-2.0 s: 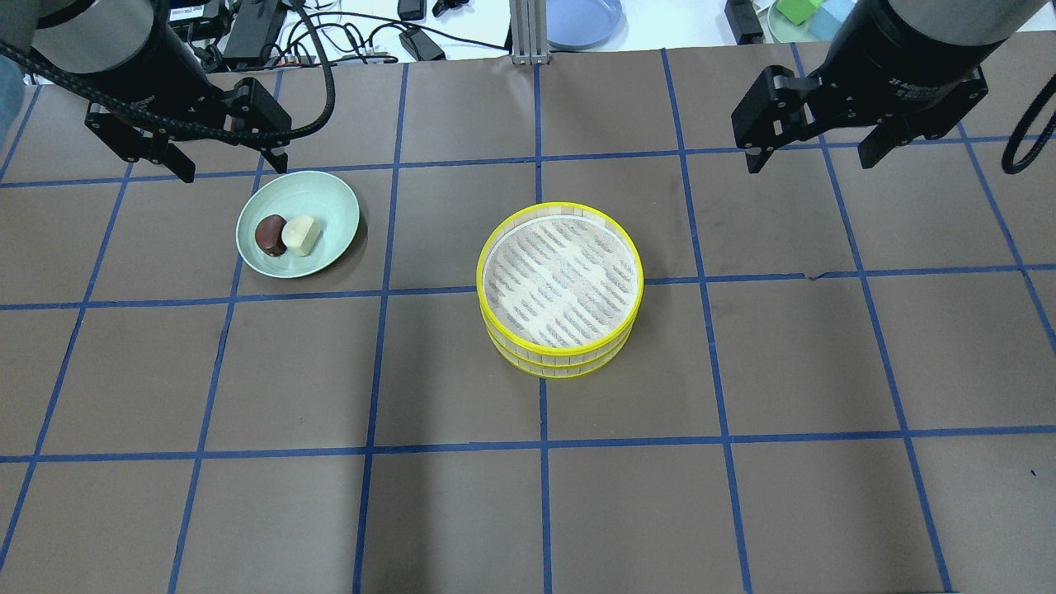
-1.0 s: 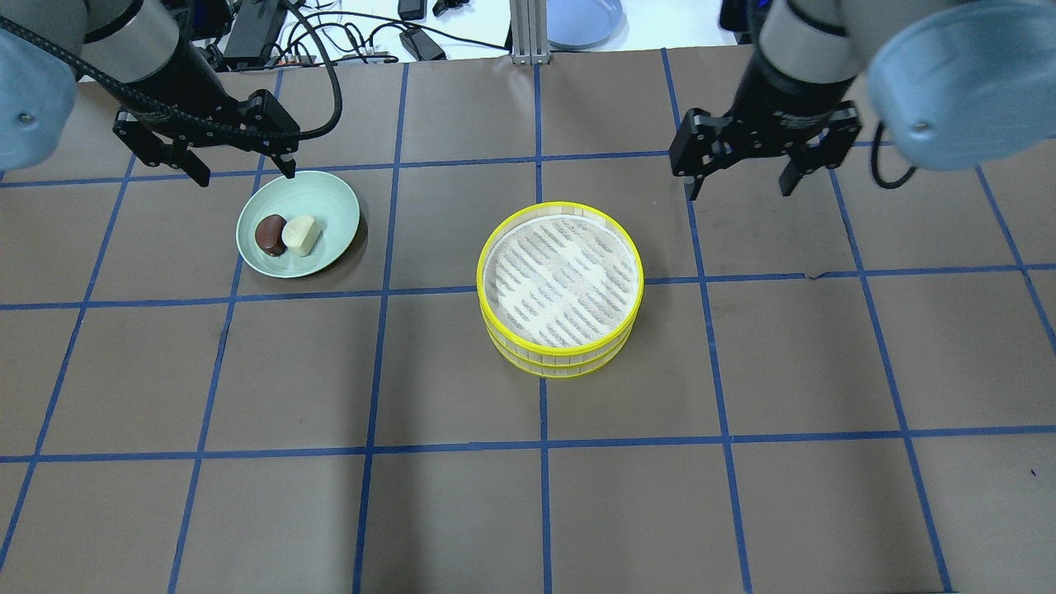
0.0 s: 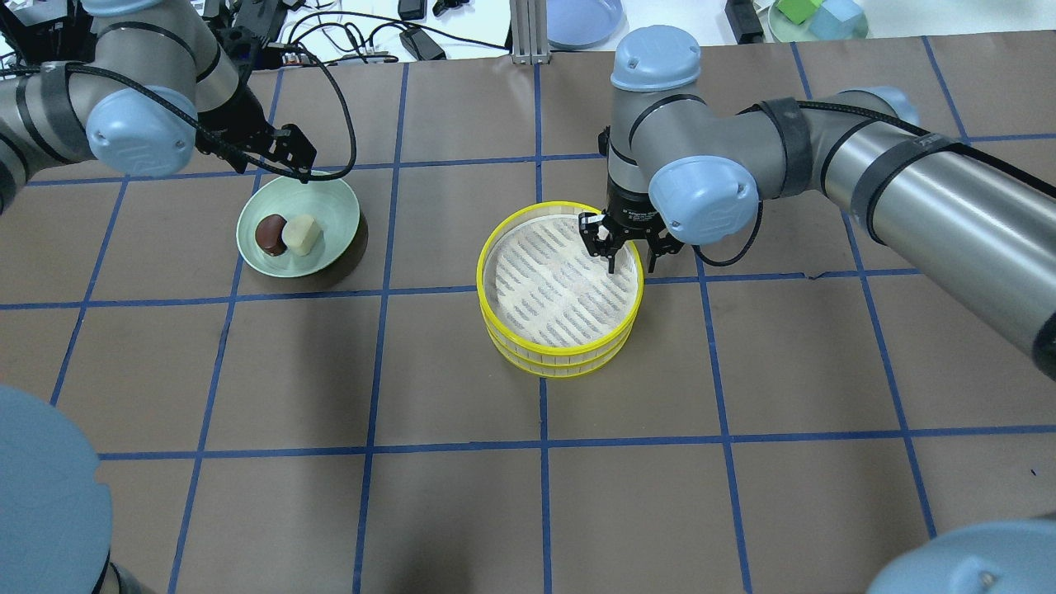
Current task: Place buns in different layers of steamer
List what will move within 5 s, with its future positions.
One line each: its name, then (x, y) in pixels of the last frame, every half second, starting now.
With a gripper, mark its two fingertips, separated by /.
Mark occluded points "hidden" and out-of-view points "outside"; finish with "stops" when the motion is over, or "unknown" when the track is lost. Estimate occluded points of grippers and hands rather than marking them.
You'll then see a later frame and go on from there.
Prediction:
yellow-rimmed steamer tier: (559, 284) (563, 256) (680, 244) (878, 253) (903, 257) (914, 259) (914, 259) (880, 241) (725, 236) (589, 260) (563, 272)
white bun: (300, 234) (300, 234) (300, 234) (309, 229) (349, 205) (416, 212) (507, 247) (529, 258) (521, 256) hidden hidden
robot's left gripper: (247, 169)/(305, 178) (272, 185)/(321, 199) (290, 211)/(329, 229) (305, 221)/(316, 226) (329, 188)/(336, 189) (430, 179)/(436, 178) (528, 226)/(534, 224) (531, 261)/(568, 252) (460, 218)/(520, 213) (345, 176)/(401, 184) (260, 181)/(311, 196)
robot's right gripper: (611, 265)/(653, 264) (636, 251)/(643, 251) (769, 217)/(776, 216) (987, 224)/(995, 223) (1012, 228)/(1020, 226) (1012, 229)/(1021, 228) (1012, 229)/(1020, 228) (987, 213)/(995, 212) (808, 212)/(816, 210) (657, 251)/(664, 251) (634, 265)/(640, 265)

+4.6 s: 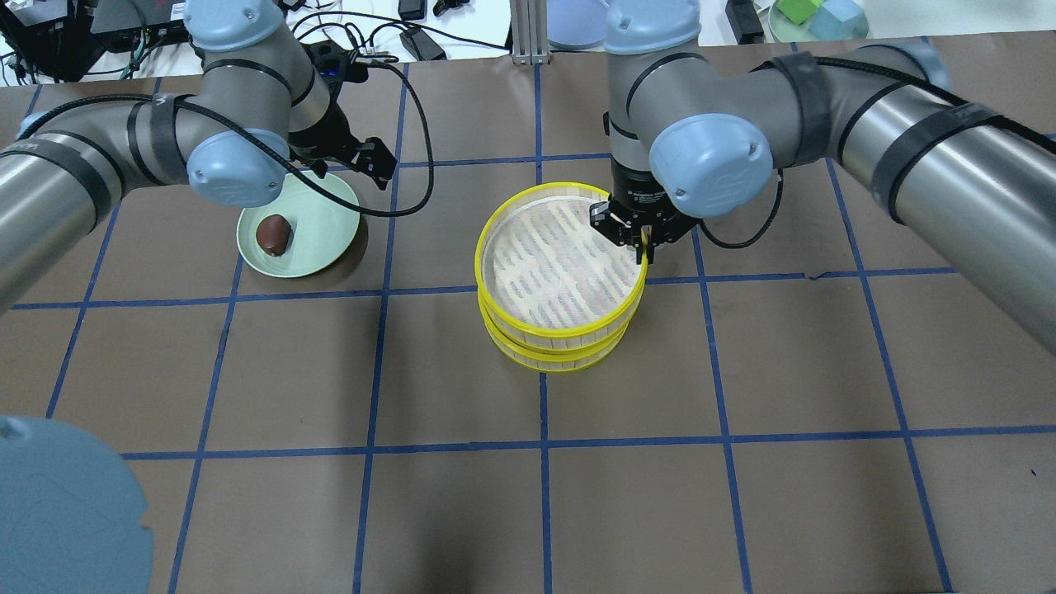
brown bun: (271, 234) (271, 234) (270, 234) (269, 227) (268, 219) (319, 201) (393, 193) (482, 206) (534, 221) (571, 234) (571, 234)
robot's left gripper: (326, 174)/(382, 184) (252, 186)/(301, 201) (253, 199)/(297, 217) (259, 214)/(298, 231) (272, 212)/(280, 215) (303, 188)/(310, 189) (385, 172)/(390, 171) (479, 187)/(485, 185) (530, 226)/(542, 222) (498, 230)/(554, 210) (401, 185)/(465, 184)
robot's right gripper: (643, 256)/(650, 256) (638, 266)/(644, 266) (644, 273)/(651, 272) (611, 187)/(678, 188) (661, 182)/(767, 183) (740, 158)/(848, 164) (739, 160)/(844, 161) (738, 156)/(840, 156) (739, 159)/(841, 159) stops

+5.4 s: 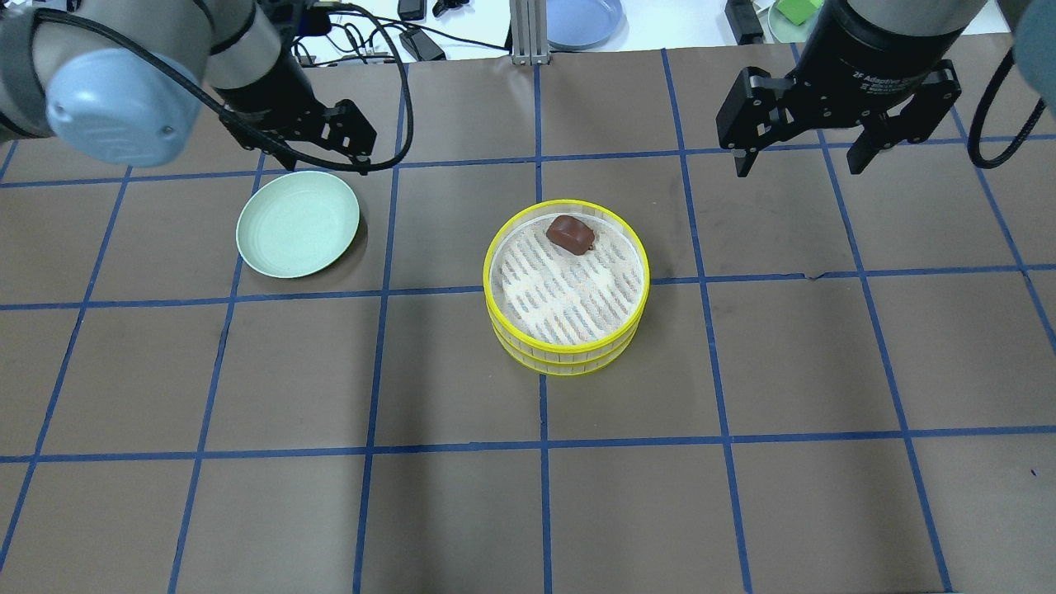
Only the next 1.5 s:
robot's left gripper: (299, 167)/(366, 170) (232, 179)/(308, 185) (213, 187)/(293, 194) (203, 189)/(284, 198)

